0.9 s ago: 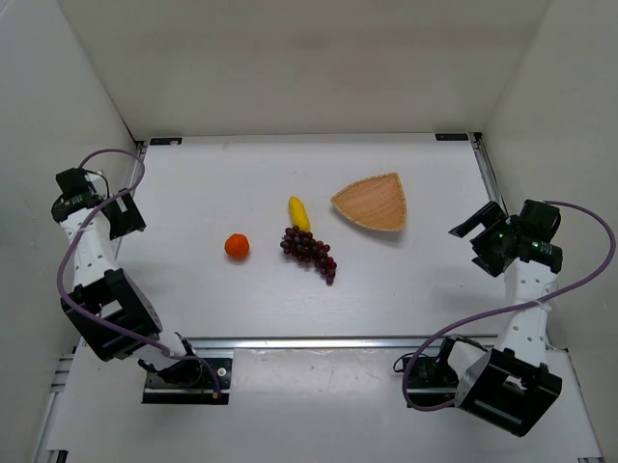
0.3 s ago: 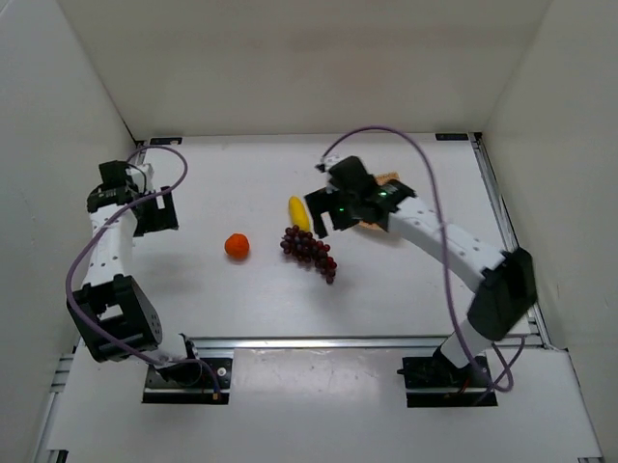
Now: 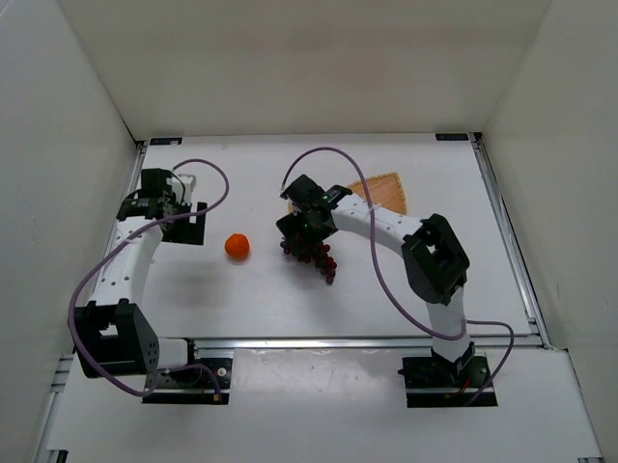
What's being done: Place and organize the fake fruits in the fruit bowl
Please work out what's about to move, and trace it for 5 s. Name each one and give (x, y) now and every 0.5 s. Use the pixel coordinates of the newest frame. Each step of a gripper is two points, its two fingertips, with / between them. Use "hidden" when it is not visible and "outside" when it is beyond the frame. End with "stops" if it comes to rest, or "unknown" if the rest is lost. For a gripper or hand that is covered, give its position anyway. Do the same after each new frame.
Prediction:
dark red grape bunch: (309, 252) (315, 244) (359, 189) (370, 201) stops
orange fruit: (237, 246) (237, 246) (237, 246) (240, 244) hidden hidden hidden hidden hidden (347, 201) hidden
robot's left gripper: (167, 238)/(199, 241) (189, 242)/(218, 252) (220, 240)/(245, 255) (226, 246)/(250, 261) (233, 244)/(247, 254) (257, 218)/(271, 230) (340, 193)/(351, 206) (339, 200)/(354, 220) (349, 186)/(365, 211) (237, 140)/(269, 150) (180, 176)/(214, 178)
robot's right gripper: (298, 252)/(323, 236) (311, 259)/(313, 258) (356, 196)/(363, 195) (368, 201)/(396, 204) (375, 189)/(406, 195) (382, 204)/(412, 211) (406, 209)/(435, 221) (408, 210)/(438, 222) (406, 207)/(435, 218) (320, 197)/(349, 196) (288, 227)/(313, 220)

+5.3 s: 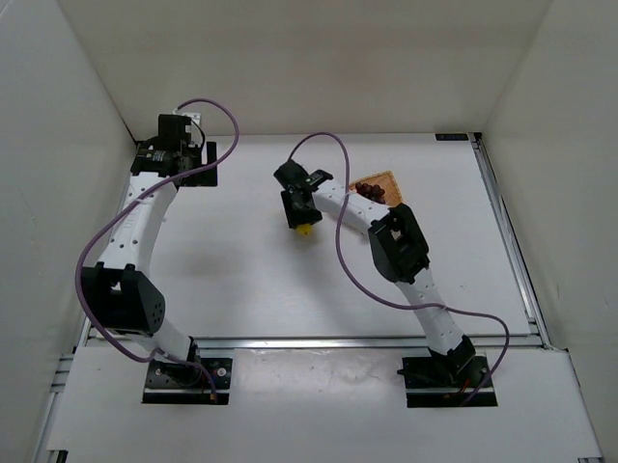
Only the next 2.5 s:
yellow banana: (300, 216) (357, 201) (392, 195) stops
robot's left gripper: (176, 180)/(210, 180) (178, 191)/(211, 192) (178, 193)/(211, 194) (177, 193)/(210, 194) (156, 200)/(190, 198) (140, 207)/(175, 201)
robot's right gripper: (295, 226)/(309, 223) (373, 164)/(389, 167) (385, 197)/(404, 200) (391, 190)/(423, 195) (453, 226)/(481, 248) (453, 227)/(480, 250)

